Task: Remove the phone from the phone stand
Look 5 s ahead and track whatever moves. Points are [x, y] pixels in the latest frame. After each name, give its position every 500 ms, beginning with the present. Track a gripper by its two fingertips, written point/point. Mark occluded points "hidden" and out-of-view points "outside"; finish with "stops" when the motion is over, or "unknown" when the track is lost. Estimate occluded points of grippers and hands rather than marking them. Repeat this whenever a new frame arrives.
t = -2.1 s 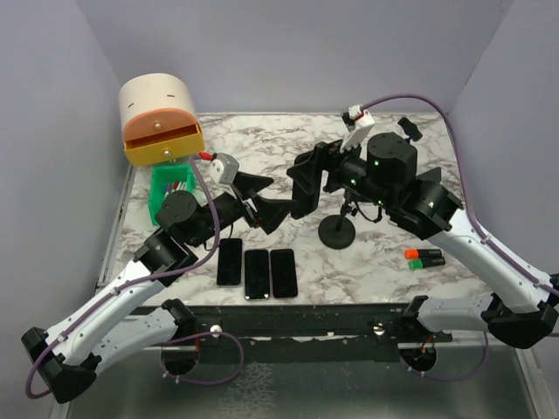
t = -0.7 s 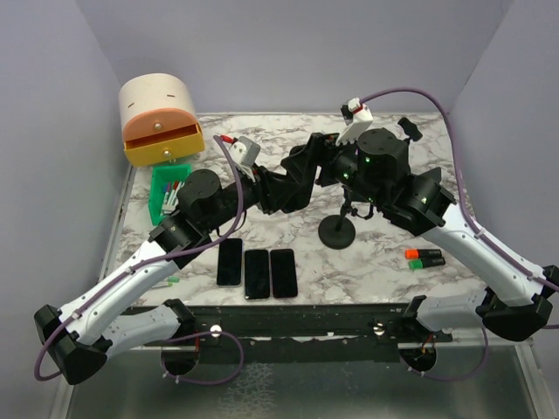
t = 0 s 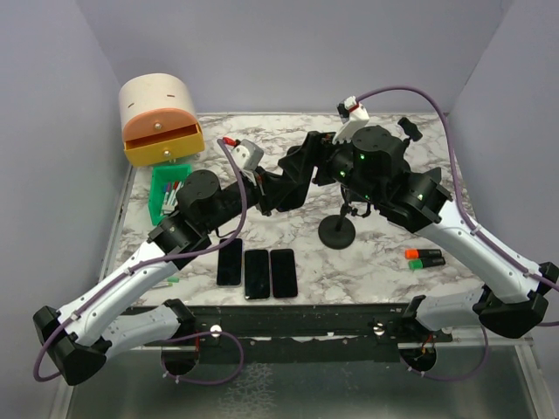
large black phone: [293, 179] [290, 180] [286, 189] [283, 200] [280, 210] [281, 210] [282, 212] [284, 215] [304, 248] [319, 273] [321, 273]
robot's left gripper: [294, 180]/[295, 181] [289, 181]/[291, 183] [283, 185]/[285, 186] [282, 195]/[283, 197] [278, 213]/[279, 215] [280, 213]/[280, 215] [279, 215]/[279, 217] [279, 207]/[281, 225] [216, 185]/[238, 201] [214, 188]/[245, 193] [216, 193]/[247, 198]
robot's right gripper: [281, 162]/[307, 158] [274, 165]/[302, 160] [285, 174]/[309, 163] [320, 222]/[330, 192] [306, 238]/[306, 206] [292, 234]/[290, 217] [290, 228]/[290, 224] [293, 230]/[292, 226] [320, 254]/[320, 251] [327, 288]/[328, 287] [327, 285]/[329, 285]

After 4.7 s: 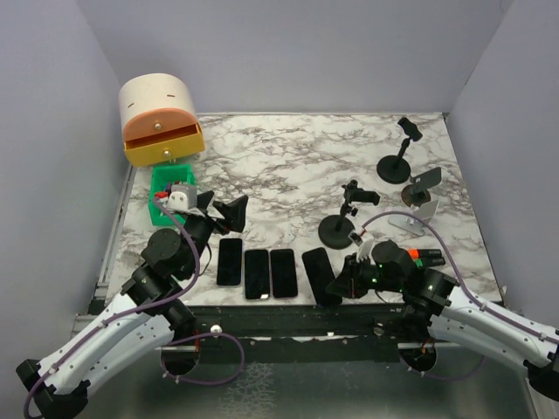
large black phone: [321, 277] [321, 271] [315, 274] stops
robot's left gripper: [215, 191]/[247, 196] [216, 193]/[247, 198] [220, 196]/[251, 202] [223, 197]/[253, 203] [224, 197]/[255, 204] [226, 197]/[256, 205] [226, 198]/[257, 205] [228, 199]/[258, 206] [231, 200]/[260, 208] [238, 203]/[267, 212] [241, 204]/[269, 214]
robot's right gripper: [327, 288]/[329, 287] [323, 282]/[325, 282] [318, 285]/[320, 285] [314, 283]/[316, 284] [313, 281]/[315, 281] [315, 273]/[324, 276] [316, 272]/[325, 276] [319, 269]/[335, 273] [336, 246]/[353, 248] [363, 215]/[384, 212] [364, 196]/[384, 198]

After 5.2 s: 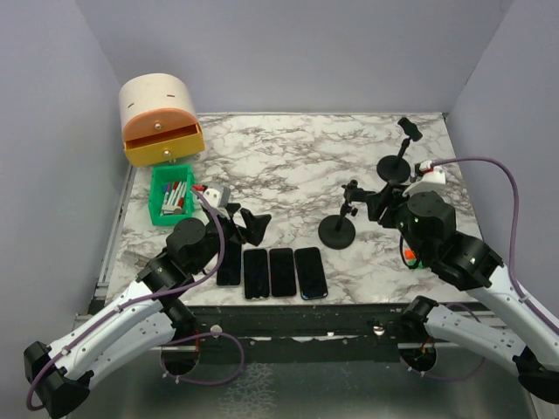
black round-base clamp phone stand: [344, 217] [344, 217] [344, 217] [347, 214] [361, 203] [364, 195] [367, 186] [371, 179] [376, 181] stops
robot's left gripper: [242, 204]/[270, 215] [242, 204]/[270, 215] [243, 205]/[271, 216] [243, 205]/[271, 216] [243, 204]/[270, 216] [244, 204]/[271, 216] [245, 204]/[272, 217] [245, 204]/[272, 217] [246, 205]/[272, 217] [238, 204]/[265, 204] [234, 213]/[261, 201]
robot's right gripper: [369, 195]/[385, 197] [372, 200]/[380, 201] [370, 199]/[381, 200] [376, 197]/[378, 197] [382, 172]/[384, 172] [403, 157]/[404, 158] [395, 154]/[396, 155] [399, 155]/[400, 155] [387, 155]/[411, 162] [386, 153]/[415, 159] [372, 157]/[392, 152]

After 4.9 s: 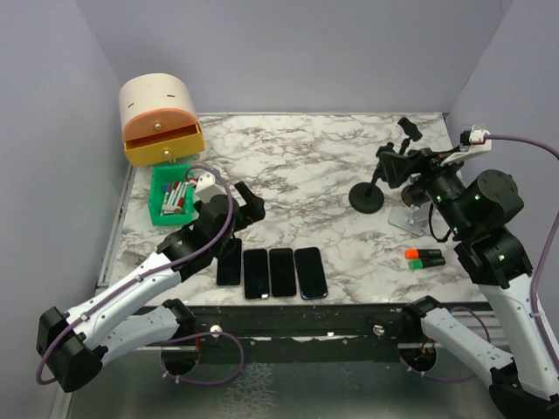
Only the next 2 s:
robot's left gripper: [234, 211]/[262, 200] [241, 193]/[272, 188] [221, 165]/[257, 169] [144, 52]/[187, 59] [180, 48]/[226, 59]
robot's right gripper: [381, 153]/[406, 150] [322, 173]/[342, 163] [296, 142]/[329, 139] [434, 69]/[461, 67] [387, 42]/[436, 46]

